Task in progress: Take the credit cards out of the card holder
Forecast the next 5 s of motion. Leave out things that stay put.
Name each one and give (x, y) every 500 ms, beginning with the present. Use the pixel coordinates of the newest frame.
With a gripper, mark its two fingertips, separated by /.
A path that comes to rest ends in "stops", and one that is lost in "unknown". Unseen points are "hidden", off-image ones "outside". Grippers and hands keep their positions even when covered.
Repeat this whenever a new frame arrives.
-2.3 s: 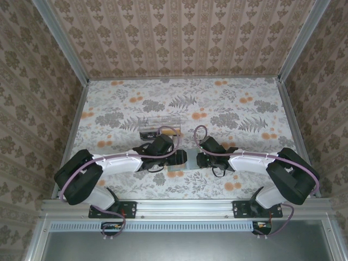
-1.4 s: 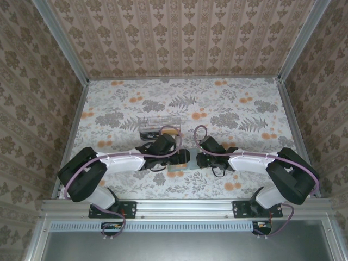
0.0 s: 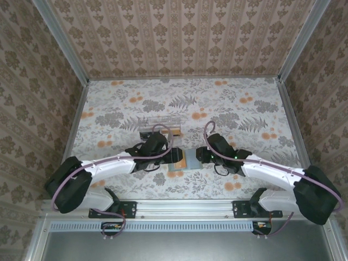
plain orange card: (180, 159) (180, 159) (180, 158) (182, 158) (190, 156) (191, 156) (201, 150) (195, 143) (174, 138) hidden hidden
robot's left gripper: (171, 156)/(181, 155) (173, 159)/(178, 159) (173, 161)/(177, 160) (174, 160)/(175, 160) (173, 160)/(174, 160) (172, 161)/(173, 161) (170, 161)/(172, 161) (154, 149)/(170, 147) (130, 155)/(145, 152) (126, 159)/(142, 156) (125, 161)/(140, 158)
robot's right gripper: (197, 152)/(201, 152) (186, 160)/(189, 160) (184, 159)/(185, 159) (187, 157)/(188, 157) (196, 155)/(196, 155) (197, 155)/(197, 155) (208, 149)/(208, 149) (199, 140)/(199, 140) (176, 139)/(176, 139) (169, 134)/(169, 133) (169, 133)/(169, 133)

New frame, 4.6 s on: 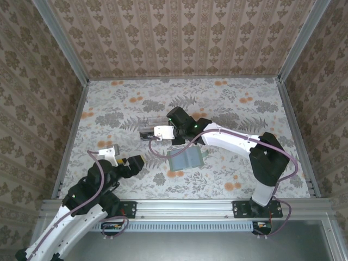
robot's left gripper: (126, 159)/(141, 156) (125, 161)/(140, 158) (125, 161)/(140, 158) (125, 161)/(141, 158) (125, 161)/(141, 158) (125, 161)/(141, 158) (137, 163)/(152, 159) (153, 163)/(166, 159) (166, 158)/(176, 155) (168, 159)/(178, 157) (169, 159)/(179, 157)
robot's right gripper: (169, 134)/(169, 133) (170, 132)/(170, 132) (170, 131)/(170, 130) (170, 133)/(170, 132) (170, 131)/(171, 127) (170, 129)/(171, 124) (183, 122)/(187, 118) (199, 153)/(201, 152) (198, 158)/(201, 157) stops

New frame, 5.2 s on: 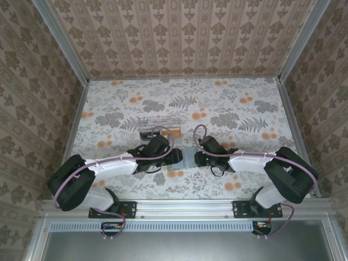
robot's left gripper: (170, 158)/(180, 156) (171, 158)/(181, 157) (177, 156)/(187, 154) (185, 153)/(195, 152) (192, 152)/(201, 152) (180, 148)/(189, 147) (169, 157)/(179, 155) (171, 158)/(181, 156) (174, 159)/(183, 157) stops
robot's right gripper: (196, 158)/(199, 158) (196, 158)/(199, 158) (196, 158)/(199, 158) (197, 158)/(199, 158) (207, 154)/(211, 155) (203, 157)/(206, 157) (193, 157)/(195, 156) (193, 158)/(196, 157) (193, 157)/(195, 157) (193, 156)/(196, 155) (186, 158)/(188, 158)

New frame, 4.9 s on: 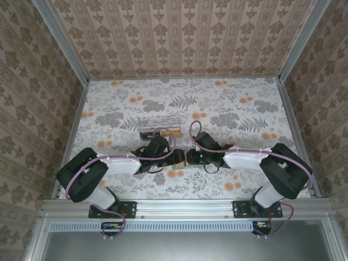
orange card with black stripe: (181, 159) (182, 159) (182, 159) (182, 159) (184, 159) (187, 158) (189, 157) (188, 157) (189, 157) (196, 149) (204, 139)
robot's left gripper: (174, 159)/(183, 156) (175, 159)/(182, 157) (176, 159)/(180, 158) (176, 159)/(180, 158) (176, 159)/(180, 158) (175, 160)/(179, 159) (172, 160)/(178, 159) (177, 158)/(181, 158) (177, 159)/(182, 159) (177, 159)/(182, 159) (162, 145)/(176, 144)
robot's right gripper: (188, 157)/(190, 157) (186, 157)/(188, 158) (188, 157)/(190, 157) (187, 157)/(189, 158) (188, 157)/(188, 157) (193, 155)/(193, 155) (194, 154)/(196, 155) (192, 155)/(195, 156) (193, 155)/(193, 155) (204, 149)/(205, 149) (208, 139)/(209, 139)

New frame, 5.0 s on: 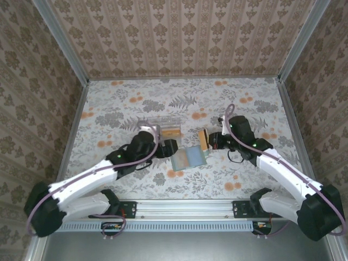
orange card with black stripe: (204, 139) hidden hidden hidden (171, 135) stops
robot's left gripper: (162, 145)/(175, 144) (131, 151)/(146, 147) (126, 155)/(141, 151) (125, 157)/(141, 153) (125, 157)/(141, 153) (126, 158)/(141, 153) (132, 159)/(148, 155) (147, 162)/(159, 156) (166, 158)/(176, 155) (169, 160)/(179, 157) (171, 160)/(180, 157)
robot's right gripper: (208, 139)/(208, 139) (179, 131)/(179, 131) (174, 133)/(174, 133) (172, 134)/(172, 133) (172, 133)/(172, 132) (171, 130)/(171, 126) (177, 126)/(179, 123) (198, 143)/(201, 142) (203, 156)/(207, 155) (201, 157)/(204, 157) (201, 157)/(204, 157)

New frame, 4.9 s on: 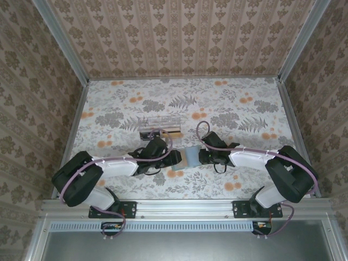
robot's left gripper: (170, 160)/(180, 158) (173, 160)/(184, 157) (172, 156)/(182, 154) (171, 160)/(182, 158) (173, 160)/(183, 158) (173, 158)/(183, 156) (171, 159)/(181, 157) (173, 160)/(183, 158) (175, 159)/(186, 157) (178, 158)/(189, 157) (178, 157)/(188, 156)

